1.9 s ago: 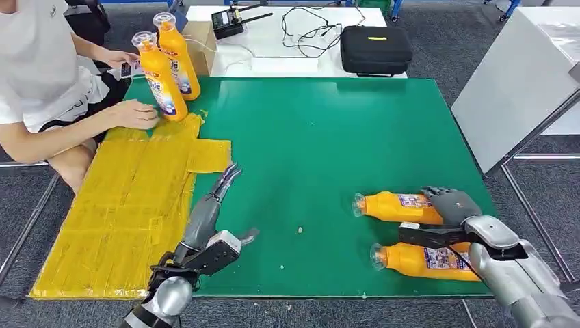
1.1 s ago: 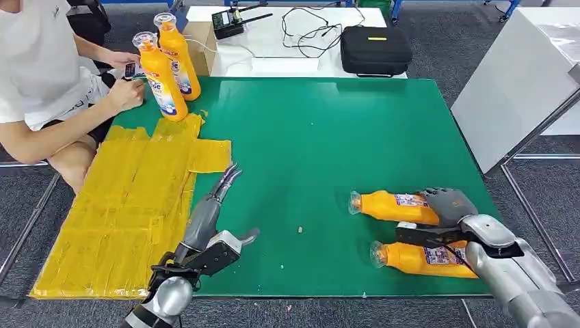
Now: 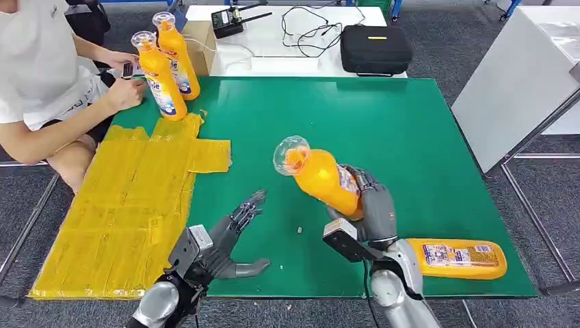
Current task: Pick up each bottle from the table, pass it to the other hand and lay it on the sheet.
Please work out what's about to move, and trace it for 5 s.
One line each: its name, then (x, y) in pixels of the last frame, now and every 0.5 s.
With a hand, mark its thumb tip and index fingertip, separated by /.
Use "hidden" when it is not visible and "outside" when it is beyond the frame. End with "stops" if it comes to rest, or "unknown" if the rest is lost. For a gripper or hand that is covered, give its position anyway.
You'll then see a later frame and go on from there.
orange bottle: (325, 180) (286, 197) (246, 213) (250, 213) (250, 216) (249, 214) (249, 212) (247, 211) (246, 212) (235, 207) (204, 193)
left robot hand: (268, 263)/(264, 197) (264, 250)/(256, 181) (260, 237)/(248, 165) (257, 231)/(250, 173) (253, 218)/(256, 193) (259, 226)/(255, 181) (265, 233)/(255, 169) (267, 235)/(256, 170) (266, 233)/(259, 180) (258, 225)/(248, 181) (234, 207)/(214, 165)
right robot hand: (330, 209)/(340, 167) (296, 227)/(301, 183) (263, 245)/(263, 200) (262, 246)/(266, 203) (260, 249)/(266, 206) (261, 249)/(266, 204) (262, 248)/(267, 203) (262, 249)/(267, 203) (260, 249)/(267, 204) (262, 246)/(277, 195) (272, 238)/(307, 175)
human hand on the left: (134, 60)/(140, 62) (134, 60)/(140, 62) (134, 60)/(140, 62) (133, 60)/(140, 62) (133, 61)/(140, 62) (135, 63)/(141, 64) (136, 65)/(142, 66) (138, 67)/(143, 67) stops

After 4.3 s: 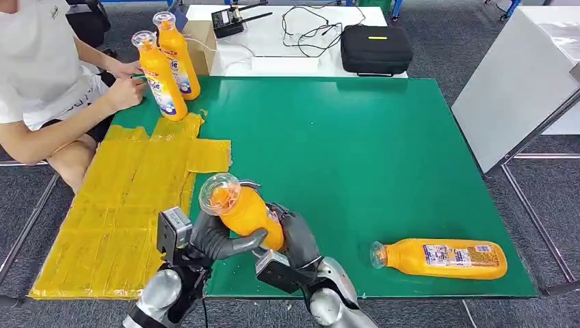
orange bottle: (245, 212) (221, 199) (169, 180) (153, 179) (167, 191) (184, 181) (190, 171) (150, 149) (102, 88) (127, 53) (133, 50)
left robot hand: (266, 232)/(260, 187) (247, 215)/(230, 172) (203, 191)/(186, 150) (190, 188)/(178, 150) (202, 200)/(197, 165) (209, 209)/(211, 172) (223, 226)/(219, 175) (239, 234)/(215, 176) (235, 238)/(206, 176) (233, 239)/(203, 179) (232, 241)/(203, 184)
right robot hand: (259, 249)/(266, 205) (265, 241)/(293, 181) (288, 233)/(334, 169) (299, 228)/(351, 163) (299, 227)/(351, 161) (299, 227)/(351, 159) (301, 235)/(342, 168) (325, 254)/(338, 196) (371, 277)/(368, 223) (406, 284)/(404, 229) (422, 270)/(426, 216)
human hand on the right: (140, 80)/(146, 84) (138, 80)/(145, 83) (137, 80)/(144, 84) (134, 81)/(142, 85) (131, 81)/(139, 86) (121, 101)/(127, 109) (142, 138)/(145, 157) (138, 147)/(143, 165) (113, 117)/(127, 117) (141, 85)/(149, 88) (141, 84)/(149, 88)
human hand on the left: (140, 71)/(143, 66) (140, 71)/(143, 66) (138, 70)/(142, 67) (135, 71)/(141, 67) (131, 74)/(140, 67) (129, 76)/(140, 67) (126, 76)/(138, 67) (121, 74)/(134, 66) stops

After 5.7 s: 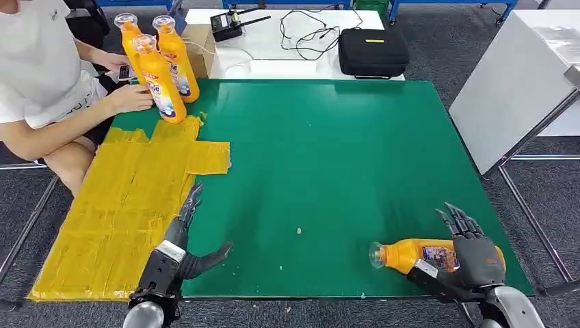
orange bottle: (441, 257) (445, 243) (445, 244) (445, 244) (443, 238) (440, 234) (426, 229) (382, 189) (366, 181) (326, 190) (299, 194)
left robot hand: (230, 244)/(201, 187) (230, 244)/(201, 187) (231, 244)/(202, 187) (233, 246)/(205, 189) (236, 245)/(208, 189) (236, 244)/(208, 188) (242, 250)/(217, 193) (252, 258)/(234, 200) (256, 260)/(240, 201) (259, 256)/(244, 197) (260, 245)/(243, 190)
right robot hand: (433, 269)/(437, 210) (438, 282)/(439, 231) (444, 279)/(448, 230) (456, 272)/(467, 226) (460, 266)/(474, 220) (460, 262)/(473, 224) (443, 257)/(457, 223) (393, 225)/(412, 190) (374, 218)/(395, 182) (342, 226)/(358, 186) (320, 229)/(331, 189)

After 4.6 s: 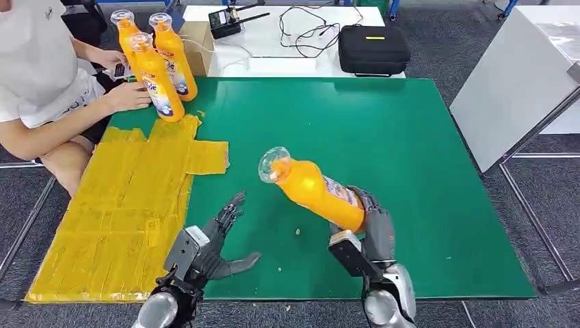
orange bottle: (317, 192) (295, 194) (272, 196) (253, 198) (252, 199) (250, 200) (250, 201) (250, 202) (253, 204) (236, 193) (167, 181)
left robot hand: (260, 255)/(245, 196) (259, 243)/(242, 189) (259, 231)/(240, 181) (259, 220)/(239, 175) (260, 217)/(244, 169) (262, 214)/(248, 164) (262, 212)/(250, 160) (262, 211)/(252, 169) (269, 215)/(261, 177) (256, 209)/(247, 168) (199, 194)/(192, 159)
right robot hand: (334, 227)/(349, 188) (316, 229)/(327, 189) (298, 231)/(304, 190) (282, 233)/(286, 192) (278, 235)/(283, 194) (274, 236)/(279, 197) (271, 236)/(278, 198) (270, 236)/(277, 198) (270, 238)/(276, 195) (274, 236)/(293, 183) (292, 229)/(328, 174)

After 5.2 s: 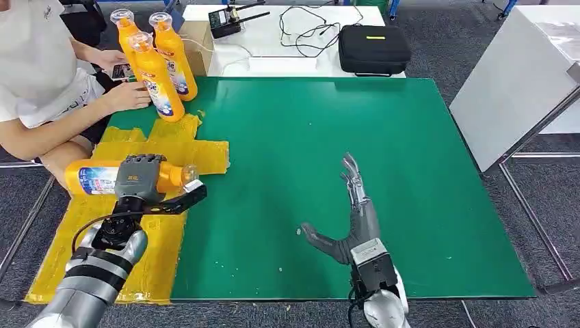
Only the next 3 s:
orange bottle: (130, 178) (133, 197) (136, 200) (136, 219) (133, 236) (135, 234) (135, 242)
left robot hand: (169, 188)/(163, 158) (167, 205)/(164, 176) (173, 206)/(171, 173) (189, 213)/(181, 168) (208, 223)/(190, 168) (225, 231)/(201, 175) (230, 237)/(204, 178)
right robot hand: (303, 226)/(343, 172) (314, 221)/(356, 168) (315, 222)/(357, 169) (316, 225)/(357, 169) (319, 233)/(359, 176) (324, 244)/(363, 186) (325, 247)/(365, 189)
human hand on the right: (140, 83)/(148, 87) (140, 85)/(148, 89) (140, 86)/(148, 89) (130, 94)/(139, 98) (125, 136)/(127, 147) (142, 188)/(130, 208) (143, 201)/(132, 220)

